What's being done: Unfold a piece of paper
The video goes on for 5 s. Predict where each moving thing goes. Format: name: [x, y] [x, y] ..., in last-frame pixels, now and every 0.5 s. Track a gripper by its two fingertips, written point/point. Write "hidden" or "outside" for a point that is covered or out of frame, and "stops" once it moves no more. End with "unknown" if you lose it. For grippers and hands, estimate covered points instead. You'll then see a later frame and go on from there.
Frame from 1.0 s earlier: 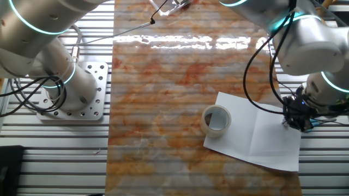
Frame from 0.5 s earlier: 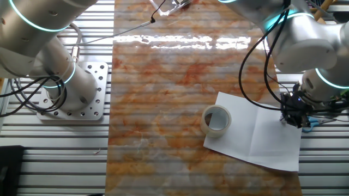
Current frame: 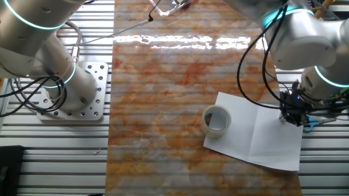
gripper: [282, 119]/[282, 119] [279, 114]/[279, 114] [276, 116]/[276, 116] [273, 113]/[273, 113] [268, 110]/[268, 110] [266, 110]/[266, 110] [265, 111]/[265, 111] [263, 109]/[263, 109] [259, 109]/[259, 109] [258, 109]/[258, 109] [263, 109]/[263, 109]

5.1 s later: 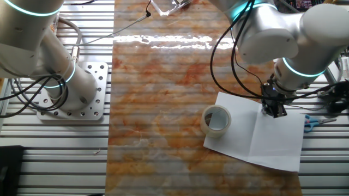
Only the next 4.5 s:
gripper: [264, 111]/[264, 111] [268, 116]/[268, 116] [271, 117]/[271, 117] [273, 120]/[273, 120] [271, 122]/[271, 122] [267, 119]/[267, 119] [257, 120]/[257, 120] [248, 125]/[248, 125] [240, 121]/[240, 121] [239, 119]/[239, 119]

